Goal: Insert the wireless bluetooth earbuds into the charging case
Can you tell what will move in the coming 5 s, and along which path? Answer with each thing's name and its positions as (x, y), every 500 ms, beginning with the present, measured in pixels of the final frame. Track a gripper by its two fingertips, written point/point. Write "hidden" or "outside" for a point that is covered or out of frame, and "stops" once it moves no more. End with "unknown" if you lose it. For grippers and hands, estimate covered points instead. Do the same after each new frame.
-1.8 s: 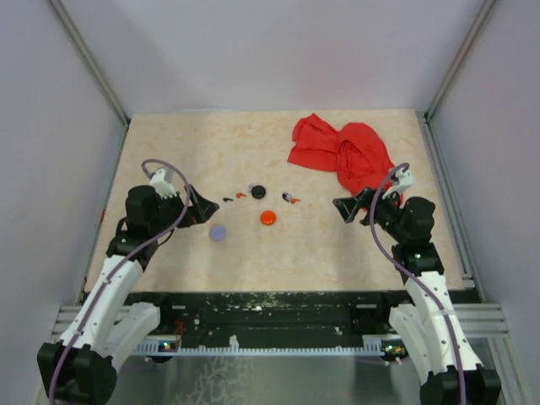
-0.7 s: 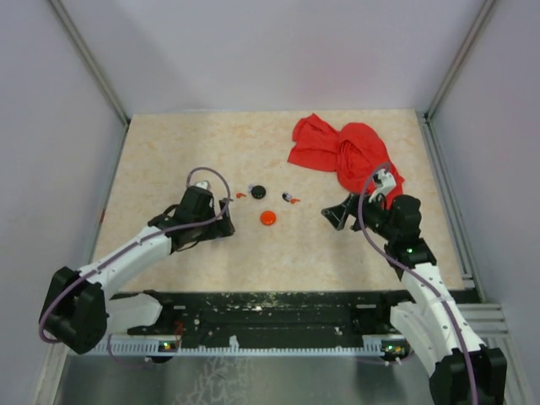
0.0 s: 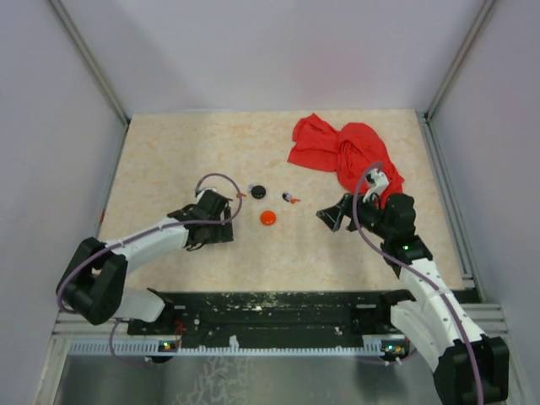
purple charging case: hidden hidden hidden (277, 227) (279, 227) (283, 226) (282, 226) (282, 221) (290, 204) (286, 207) (283, 210)
robot's left gripper: (204, 239)/(228, 236) (210, 235)/(228, 234) (230, 233)/(244, 235) (259, 220)/(270, 228) (275, 223)/(283, 236) (275, 223)/(283, 236) (275, 222)/(283, 235) (262, 210)/(279, 232) (253, 205)/(261, 218) (264, 203)/(265, 213) (272, 204)/(274, 211)
robot's right gripper: (317, 212)/(338, 207) (315, 214)/(335, 209) (308, 219)/(327, 213) (292, 217)/(305, 218) (277, 217)/(284, 218) (277, 222)/(282, 223) (276, 226)/(279, 226) (279, 218)/(281, 217) (291, 201)/(292, 200) (286, 206)/(286, 205) (283, 209)/(283, 207)

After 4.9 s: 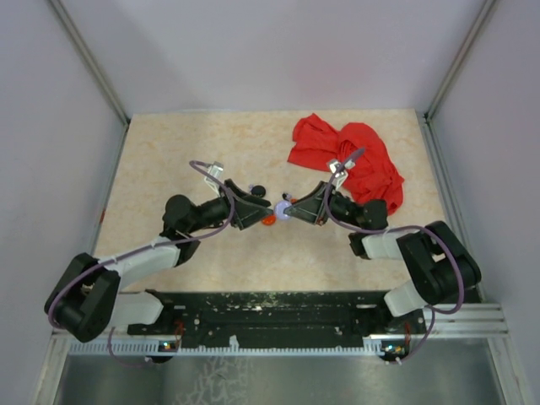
purple charging case: (283, 210) (282, 210) (281, 209) (281, 209) (282, 206) (279, 203) (276, 206) (274, 207) (271, 205) (263, 204) (245, 205)
robot's left gripper: (271, 203)/(273, 211) (276, 208)/(277, 212) (276, 208)/(277, 210) (272, 208)/(272, 210) (269, 210)/(270, 213) (265, 207)/(265, 214) (269, 206)/(270, 210) (270, 207)/(269, 210) (270, 208)/(269, 210) (260, 196)/(261, 198) (237, 201)/(241, 203)
robot's right gripper: (284, 209)/(283, 207) (283, 208)/(282, 206) (283, 208)/(282, 206) (283, 208)/(283, 206) (284, 205)/(283, 203) (281, 203)/(280, 201) (279, 205)/(278, 203) (276, 207)/(275, 205) (275, 207)/(273, 205) (276, 207)/(274, 201) (276, 195)/(282, 192)

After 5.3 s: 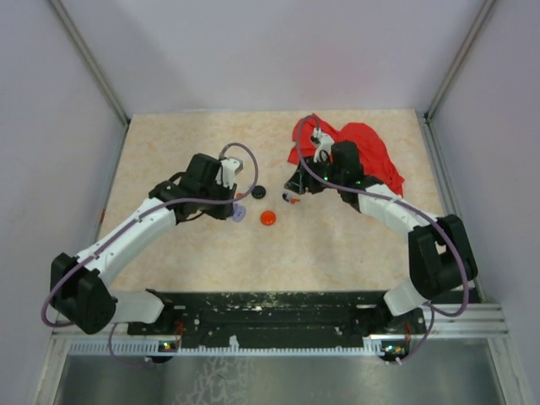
robot's right gripper: (286, 185)/(297, 183) (293, 193)/(300, 191) (286, 196)/(292, 194) (287, 196)/(292, 194) (287, 195)/(293, 193) (289, 195)/(293, 194) (294, 200)/(297, 199) (289, 229)/(292, 227) (289, 246)/(293, 241) (296, 244)/(303, 239) (297, 239)/(304, 233)

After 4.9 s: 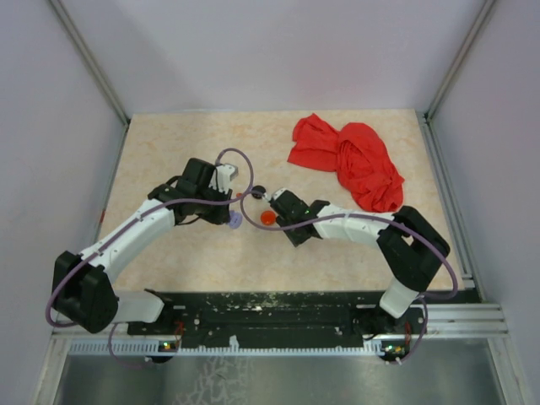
purple charging case: (234, 219) (234, 220) (235, 220) (235, 220) (235, 220) (235, 220) (238, 220) (248, 217) (256, 215) hidden hidden
robot's left gripper: (226, 218)/(229, 219) (226, 218)/(229, 219) (226, 218)/(229, 219) (226, 218)/(229, 219) (227, 218)/(230, 220) (227, 218)/(230, 220) (229, 220)/(232, 221) (241, 214)/(244, 215) (254, 214)/(256, 215) stops
robot's right gripper: (297, 238)/(304, 233) (290, 234)/(296, 230) (291, 240)/(297, 237) (290, 241)/(296, 238) (289, 243)/(295, 240) (290, 243)/(295, 240) (289, 243)/(292, 241) (268, 214)/(271, 211) (254, 212)/(256, 208) (251, 218)/(253, 214) (253, 216)/(255, 212)

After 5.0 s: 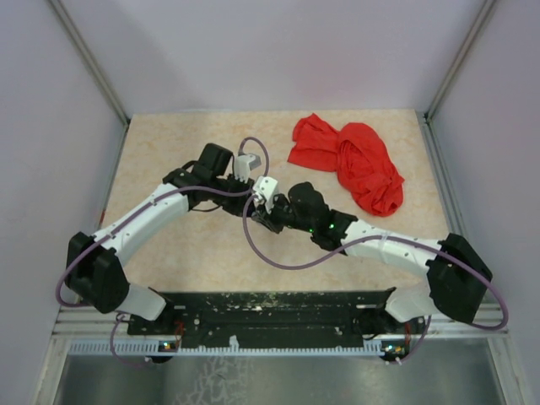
robot's left gripper: (255, 214)/(257, 215) (254, 214)/(256, 215) (252, 213)/(255, 214) (252, 213)/(255, 214) (252, 213)/(255, 214) (249, 213)/(252, 215) (227, 212)/(231, 213) (217, 216)/(221, 217) stops
robot's right gripper: (253, 216)/(255, 212) (252, 217)/(254, 213) (251, 217)/(253, 213) (252, 216)/(254, 212) (251, 219)/(255, 212) (252, 215)/(259, 204) (265, 200)/(274, 191) (252, 190)/(260, 184) (244, 184)/(251, 179) (247, 190)/(253, 185) (248, 188)/(252, 185)

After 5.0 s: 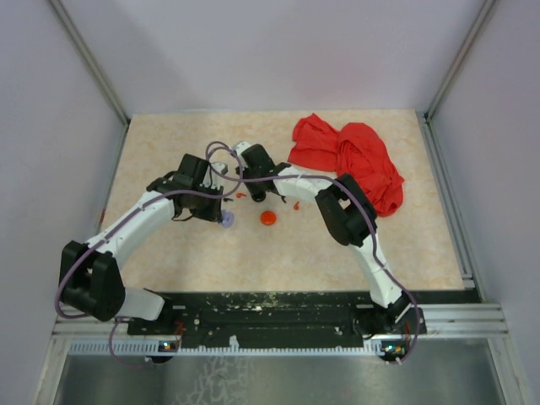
robot's right gripper: (248, 188)/(252, 185) (248, 188)/(252, 185) (248, 182)/(251, 180) (273, 194)/(276, 192) (294, 222)/(297, 220) (293, 231)/(298, 229) (292, 234)/(301, 230) (292, 238)/(300, 234) (289, 242)/(297, 238) (277, 231)/(285, 228) (286, 227)/(294, 223)

